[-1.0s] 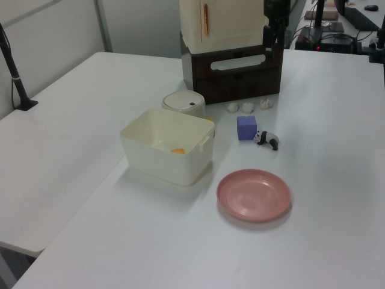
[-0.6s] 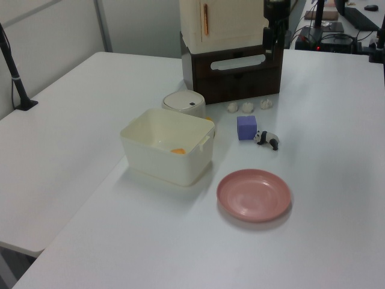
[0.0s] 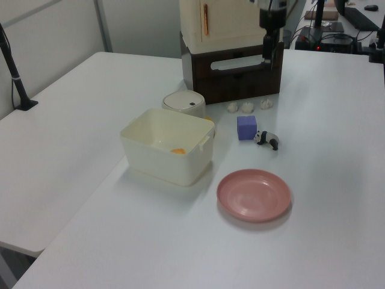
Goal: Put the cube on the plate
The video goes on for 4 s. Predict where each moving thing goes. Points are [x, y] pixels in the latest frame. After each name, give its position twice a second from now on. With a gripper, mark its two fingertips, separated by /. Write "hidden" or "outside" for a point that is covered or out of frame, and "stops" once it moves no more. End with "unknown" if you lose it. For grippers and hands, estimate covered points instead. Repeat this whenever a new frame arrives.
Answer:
purple cube: [247, 128] [247, 128] [247, 128] [247, 128] [243, 114] [242, 135] [249, 173] [260, 200] [260, 200]
gripper: [272, 60]/[268, 71] [254, 90]/[253, 103] [249, 109]/[249, 123] [250, 119]/[251, 130] [247, 106]/[247, 114] [245, 123]/[244, 132] [252, 157]/[249, 173] [262, 139]/[255, 160] [279, 59]/[267, 72]

